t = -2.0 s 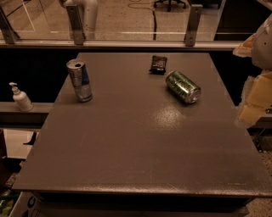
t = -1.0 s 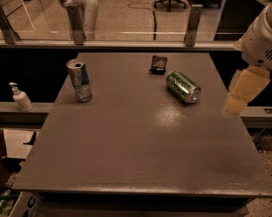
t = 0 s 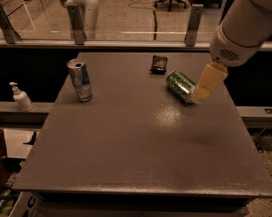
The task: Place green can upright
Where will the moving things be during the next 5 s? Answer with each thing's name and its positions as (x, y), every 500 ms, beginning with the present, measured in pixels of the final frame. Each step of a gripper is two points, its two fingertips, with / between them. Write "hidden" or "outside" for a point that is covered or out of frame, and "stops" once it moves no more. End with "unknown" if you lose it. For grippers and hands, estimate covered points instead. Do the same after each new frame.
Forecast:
green can: (183, 87) (183, 87) (183, 87) (183, 87) (183, 87) (183, 87) (188, 86) (191, 85) (193, 83) (187, 77) (180, 71)
robot gripper: (196, 101)/(221, 53) (183, 93)/(214, 55) (173, 88)/(208, 57) (168, 86)/(203, 61) (167, 87)/(201, 65) (166, 88)/(198, 70) (174, 87)/(193, 77) (176, 86)/(195, 76) (178, 84)/(196, 74) (173, 78)/(187, 68) (167, 72)/(178, 62)

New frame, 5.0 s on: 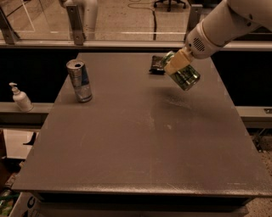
green can: (180, 71) (174, 69) (173, 68) (171, 69) (166, 70) (166, 69) (166, 71) (168, 75) (170, 78) (172, 82) (174, 83)
robot gripper: (167, 72)/(178, 62) (162, 70)/(172, 59) (160, 70)/(170, 58) (160, 70)/(168, 57) (157, 69)/(164, 57) (157, 69)/(164, 56) (159, 72)/(165, 59) (162, 76)/(167, 62) (164, 80)/(170, 66) (168, 84)/(173, 70) (170, 86)/(175, 72)

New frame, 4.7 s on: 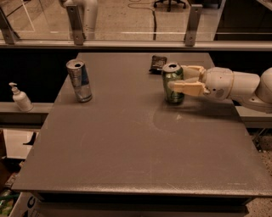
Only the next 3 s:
robot gripper: (169, 86)/(174, 71) (170, 87)/(175, 72) (172, 88)/(178, 73) (174, 87)/(180, 74) (179, 95)/(187, 65) (191, 105)/(198, 60) (204, 110)/(210, 60)

